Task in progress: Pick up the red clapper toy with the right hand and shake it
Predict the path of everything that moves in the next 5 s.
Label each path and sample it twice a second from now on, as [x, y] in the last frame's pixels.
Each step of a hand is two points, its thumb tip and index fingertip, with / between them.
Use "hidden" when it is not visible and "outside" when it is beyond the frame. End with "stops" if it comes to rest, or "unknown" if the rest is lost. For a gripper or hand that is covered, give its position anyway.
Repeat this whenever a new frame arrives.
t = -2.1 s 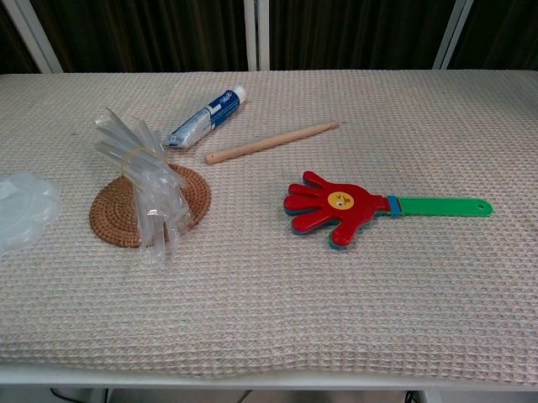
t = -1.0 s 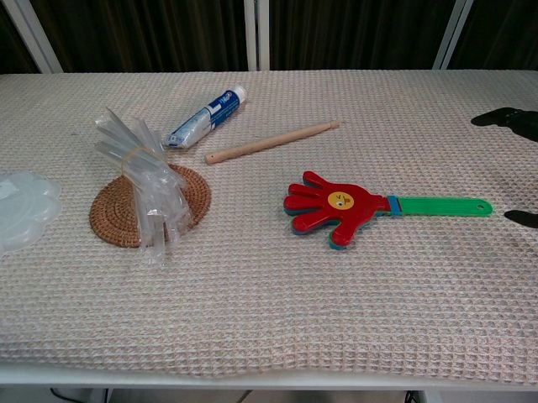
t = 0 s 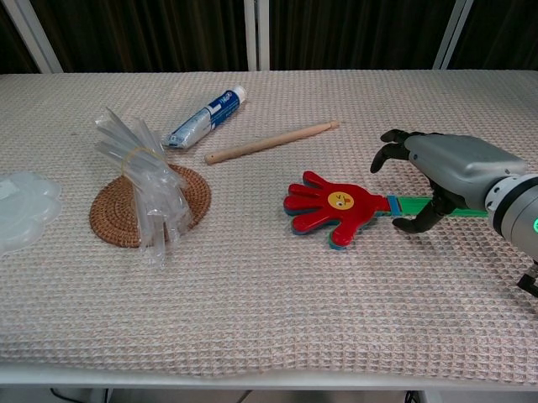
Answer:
red hand-shaped clapper toy with green handle: [368, 207] [367, 206] [367, 206] [367, 204] [367, 194] [360, 189] [350, 185] [351, 172] [356, 156] [361, 141] [375, 64]
right robot hand: [394, 222]/[373, 170] [391, 216]/[374, 180] [389, 218]/[374, 187] [389, 216]/[380, 192] [389, 203]/[380, 181] [382, 199]/[374, 177] [371, 197]/[365, 173] [373, 189]/[362, 177] [377, 174]/[367, 176] [378, 158]/[377, 170] [392, 99]/[382, 110]

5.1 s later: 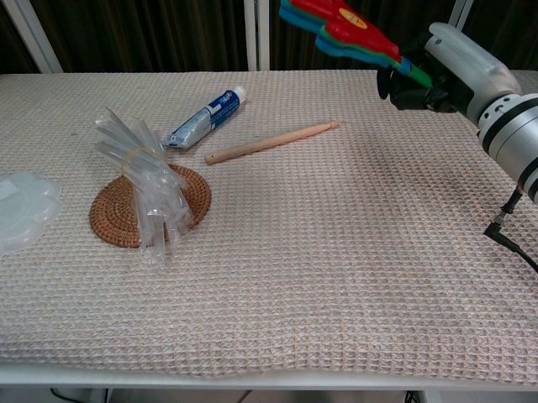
red hand-shaped clapper toy with green handle: [378, 46] [404, 20] [370, 51] [375, 3] [504, 13] [459, 30] [430, 37] [457, 6] [402, 22] [381, 107] [361, 142]
right robot hand: [395, 85]/[383, 96] [403, 43]/[398, 45] [397, 54]/[399, 71] [398, 13]/[398, 28] outside [445, 25]/[445, 28] [427, 34]/[428, 42] [423, 16]/[414, 18] [414, 52]/[405, 63] [406, 102]/[409, 118] [385, 139]/[384, 147]

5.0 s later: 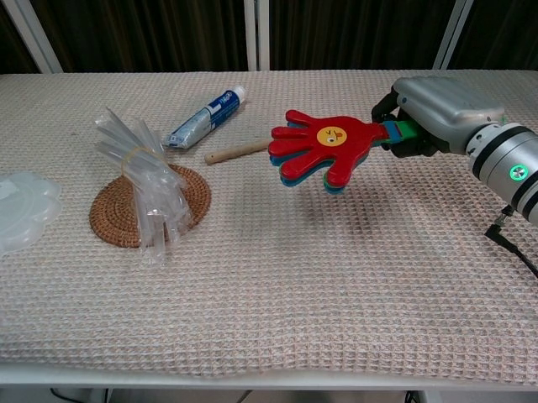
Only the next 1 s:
red hand-shaped clapper toy with green handle: [361, 142] [367, 199] [366, 201]
right robot hand: [385, 139]/[384, 147] [401, 201]/[363, 115] [480, 168]/[442, 59]

